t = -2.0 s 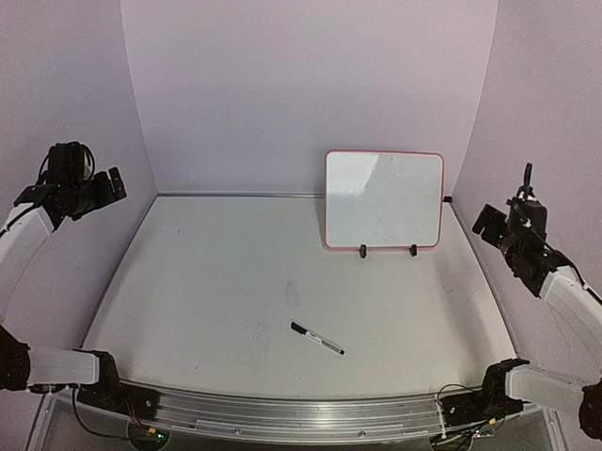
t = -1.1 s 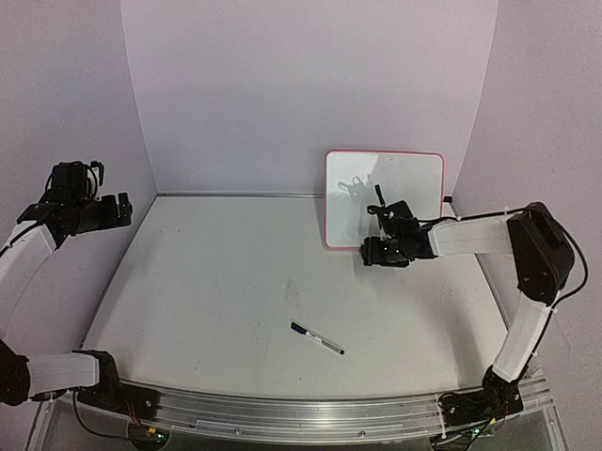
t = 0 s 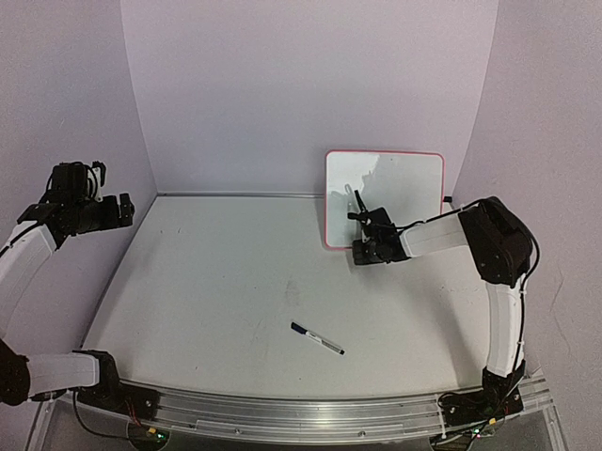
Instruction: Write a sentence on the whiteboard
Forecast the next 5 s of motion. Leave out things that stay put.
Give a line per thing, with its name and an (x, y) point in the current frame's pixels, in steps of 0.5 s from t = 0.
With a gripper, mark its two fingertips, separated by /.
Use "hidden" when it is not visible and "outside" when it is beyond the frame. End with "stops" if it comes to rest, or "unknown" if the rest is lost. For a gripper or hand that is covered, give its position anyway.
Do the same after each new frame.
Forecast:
red-framed whiteboard: (384, 200) (360, 209) (329, 221) (302, 231) stops
white marker pen: (320, 339) (320, 339) (320, 339) (320, 339) (320, 339) (320, 339) (320, 339) (319, 335) (302, 296) (286, 273) (290, 278)
dark marker cap: (298, 328) (298, 328) (298, 328) (298, 328) (298, 328) (298, 328) (298, 328) (300, 321) (285, 280) (268, 256) (271, 260)
left gripper: (134, 212)/(120, 209) (134, 212)/(120, 209) (134, 212)/(120, 209) (134, 212)/(120, 209) (134, 212)/(120, 209) (157, 221)/(142, 218) (175, 231)/(160, 227) (190, 237)/(175, 233) (221, 242)/(210, 235) (261, 258)/(254, 251) (281, 259)/(278, 253)
right gripper: (359, 252)/(366, 251) (336, 266)/(343, 265) (307, 283)/(314, 281) (284, 296)/(292, 294) (283, 307)/(296, 303) (314, 339)/(327, 332) (325, 348)/(332, 341) (325, 344)/(329, 340) (313, 311)/(316, 307) (298, 291)/(301, 287) (299, 293)/(302, 288)

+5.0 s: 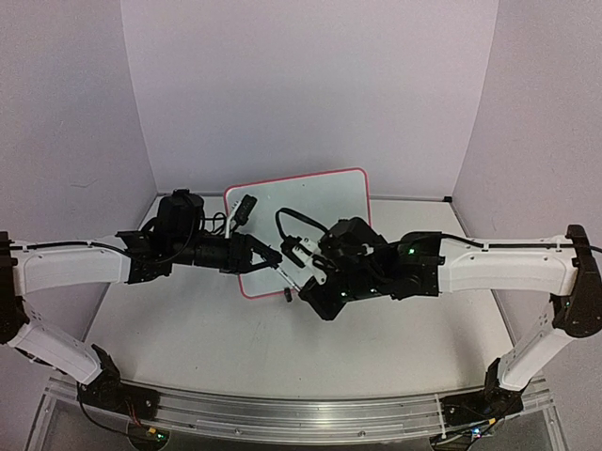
white marker pen: (290, 280) (291, 260) (291, 240) (290, 226) (288, 228) (289, 230) (291, 231) (305, 229) (321, 227) (337, 224) (339, 239)
dark marker cap: (271, 261) (270, 244) (269, 227) (266, 215) (263, 217) (264, 217) (267, 218) (251, 217) (232, 216) (213, 215) (213, 291)
left gripper: (281, 260)/(278, 255) (280, 244)/(277, 238) (278, 228)/(275, 222) (273, 215)/(271, 211) (270, 217)/(267, 211) (271, 217)/(268, 212) (274, 218)/(271, 212) (258, 217)/(256, 211) (239, 216)/(236, 210) (219, 214)/(216, 209) (217, 292)/(218, 287)
right gripper: (299, 295)/(302, 290) (302, 272)/(305, 267) (305, 248)/(308, 243) (295, 230)/(297, 226) (287, 230)/(289, 226) (285, 230)/(287, 226) (287, 230)/(289, 226) (301, 229)/(303, 226) (319, 228)/(321, 225) (337, 228)/(339, 224) (336, 242)/(338, 238)

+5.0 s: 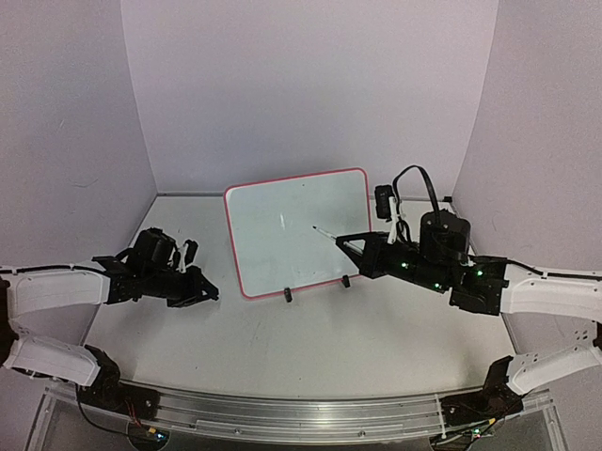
white marker pen: (339, 240) (340, 243) (340, 244) (336, 240) (329, 235) (317, 231) (301, 227) (285, 221) (273, 217) (261, 212) (260, 205)
dark marker cap: (214, 295) (218, 317) (225, 319) (228, 319) stops
left gripper: (217, 297)/(218, 291) (220, 320)/(222, 314) (221, 320)/(227, 314) (227, 285)/(222, 277) (229, 249)/(223, 242) (230, 232)/(227, 227) (233, 227)/(232, 224) stops
right gripper: (336, 242)/(338, 239) (336, 245)/(338, 241) (335, 246)/(337, 242) (331, 242)/(333, 238) (325, 237)/(327, 233) (313, 232)/(315, 228) (297, 228)/(299, 224) (280, 221)/(281, 217) (267, 217)/(268, 213) (253, 212)/(254, 209) (252, 205)/(254, 202)

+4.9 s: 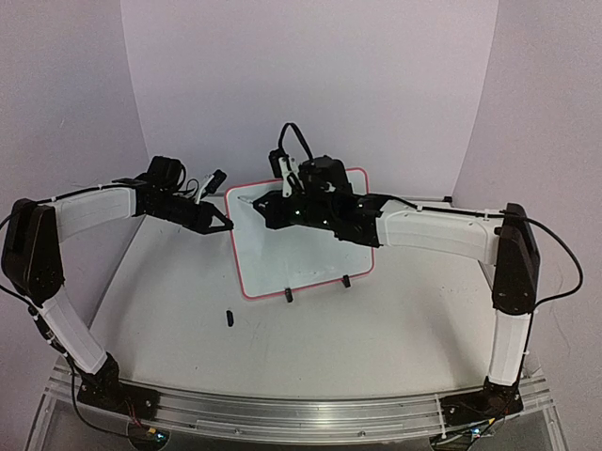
white marker pen: (261, 205) (260, 208) (260, 213) (264, 231) (266, 216) (266, 214) (267, 212) (265, 217) (264, 220) (268, 224) (275, 226)
right gripper: (252, 205)/(254, 201) (251, 208)/(253, 204) (252, 212)/(253, 209) (255, 230)/(257, 226) (260, 215)/(261, 212) (259, 214)/(260, 211) (259, 212)/(261, 208) (256, 217)/(258, 214) (256, 219)/(258, 215) (260, 224)/(261, 220) (267, 226)/(269, 223)

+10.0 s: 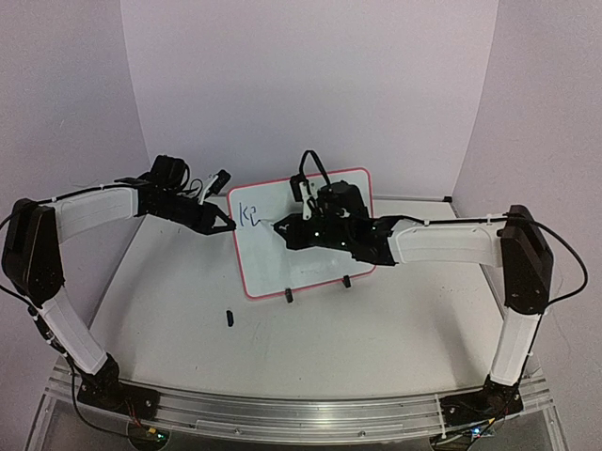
white marker pen: (281, 226) (279, 223) (276, 215) (274, 215) (273, 217) (275, 222) (275, 227) (284, 215) (285, 220) (287, 220) (290, 219)
right gripper: (273, 227)/(275, 224) (271, 223)/(273, 219) (269, 215)/(270, 211) (267, 216)/(268, 212) (266, 218)/(267, 214) (266, 222)/(268, 218) (268, 226)/(269, 223) (277, 216)/(278, 212) (277, 221)/(279, 217) stops

